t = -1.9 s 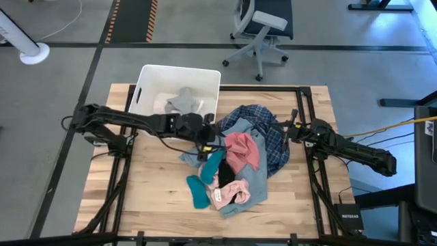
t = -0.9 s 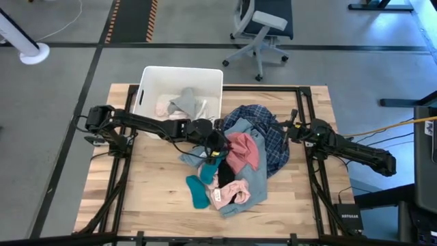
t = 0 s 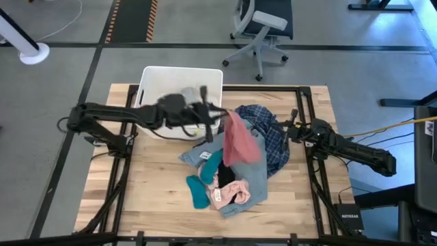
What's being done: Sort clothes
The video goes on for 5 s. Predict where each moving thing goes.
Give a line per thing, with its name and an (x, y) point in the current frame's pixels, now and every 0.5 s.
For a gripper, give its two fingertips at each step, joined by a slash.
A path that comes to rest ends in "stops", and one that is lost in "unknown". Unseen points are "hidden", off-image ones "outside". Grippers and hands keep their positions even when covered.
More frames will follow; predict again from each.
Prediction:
dark pink cloth: (240, 141) (206, 91) (184, 86) (179, 89) (182, 94) (182, 97) (180, 99) stops
robot's left gripper: (232, 112)/(232, 112) (188, 67)/(188, 67) (169, 61)/(169, 61) (170, 69)/(170, 69) (173, 75)/(173, 75) (173, 80)/(173, 80) (171, 82)/(171, 82) (174, 82)/(178, 88) (192, 108)/(194, 116) (198, 142)/(197, 150) (196, 158)/(195, 167)

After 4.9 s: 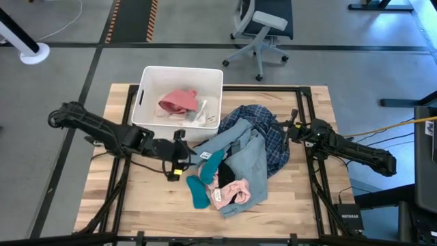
light pink sock: (233, 193) (233, 193) (233, 193) (233, 193) (233, 193) (233, 193) (233, 193) (234, 194) (234, 197) (234, 167) (228, 167)
light pink sock: (212, 183) (212, 183) (212, 183) (212, 184) (213, 184) (213, 186) (214, 188) (215, 190) (216, 194) (212, 171) (212, 177)
black cloth: (227, 178) (227, 178) (227, 178) (227, 178) (227, 178) (226, 178) (225, 178) (224, 179) (224, 179) (223, 176) (219, 168)
teal sock: (212, 166) (212, 166) (212, 166) (212, 166) (212, 166) (211, 167) (210, 168) (209, 168) (208, 167) (201, 175) (198, 179)
robot's left gripper: (197, 155)/(196, 163) (197, 171)/(196, 180) (206, 187)/(204, 196) (218, 184)/(217, 193) (221, 186)/(220, 194) (225, 188)/(223, 197) (224, 185)/(223, 192) (225, 190)/(224, 195) (226, 192)/(225, 192) (218, 153)/(218, 153) (214, 154)/(214, 154)

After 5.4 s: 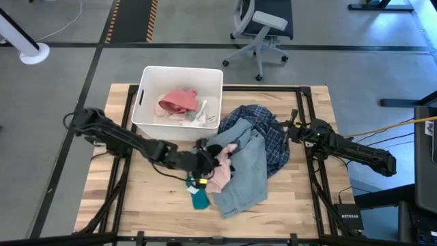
light pink sock: (223, 167) (227, 169) (228, 169) (228, 169) (228, 169) (228, 169) (228, 170) (228, 171) (227, 174) (213, 140) (195, 113)
robot's left gripper: (220, 164)/(220, 165) (227, 169)/(227, 169) (228, 160)/(229, 164) (226, 161)/(227, 169) (222, 179)/(221, 188) (224, 175)/(224, 184) (224, 182)/(222, 190) (224, 181)/(224, 185) (227, 185)/(227, 185) (212, 132)/(212, 132) (193, 89)/(193, 89)

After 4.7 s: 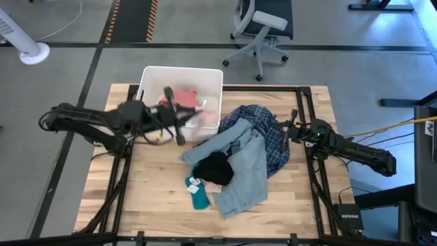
light pink sock: (203, 120) (189, 108) (185, 105) (178, 113) (182, 119) (185, 125) (187, 128) (188, 128) (190, 128) (190, 125) (185, 112)
robot's left gripper: (203, 110)/(203, 110) (189, 88)/(189, 88) (182, 82)/(183, 83) (172, 79)/(176, 84) (177, 81)/(182, 90) (179, 103)/(181, 113) (184, 136)/(182, 147) (191, 137)/(192, 148) (192, 121)/(195, 130) (193, 124)/(194, 126) (189, 112)/(189, 113)

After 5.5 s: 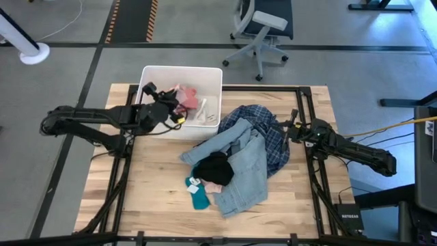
light pink sock: (180, 99) (181, 112) (179, 118) stops
light pink sock: (212, 184) (212, 184) (212, 184) (212, 184) (212, 184) (212, 185) (213, 185) (214, 185) (209, 172) (193, 132) (170, 85)
teal sock: (195, 184) (195, 184) (195, 184) (195, 184) (195, 184) (195, 184) (196, 184) (196, 184) (196, 187) (196, 193) (196, 193)
robot's left gripper: (175, 89)/(176, 90) (172, 91)/(178, 98) (183, 121)/(186, 130) (193, 169)/(191, 179) (206, 182)/(204, 191) (212, 172)/(211, 180) (213, 174)/(212, 180) (214, 186)/(214, 186) (210, 177)/(210, 178) (188, 118)/(188, 118) (164, 76)/(164, 76)

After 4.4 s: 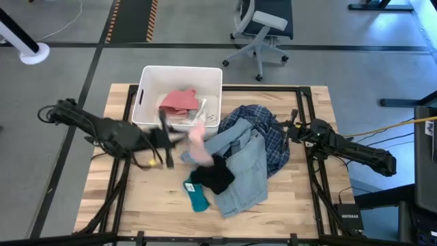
light pink sock: (199, 144) (171, 85) (169, 91) (173, 107) (176, 114) stops
robot's left gripper: (194, 134)/(194, 134) (165, 79)/(166, 79) (159, 76)/(163, 79) (161, 91)/(167, 97) (188, 118)/(189, 127) (189, 146)/(188, 155) (183, 163)/(181, 172) (182, 162)/(181, 171) (180, 166)/(178, 175) stops
robot's right gripper: (270, 125)/(270, 124) (270, 125)/(270, 124) (270, 125)/(270, 124) (270, 125)/(270, 124) (270, 125)/(270, 124) (270, 124)/(270, 123) (272, 131)/(272, 130) (280, 136)/(280, 134) (241, 167)/(241, 165) (202, 185)/(201, 183) (197, 197)/(196, 195)

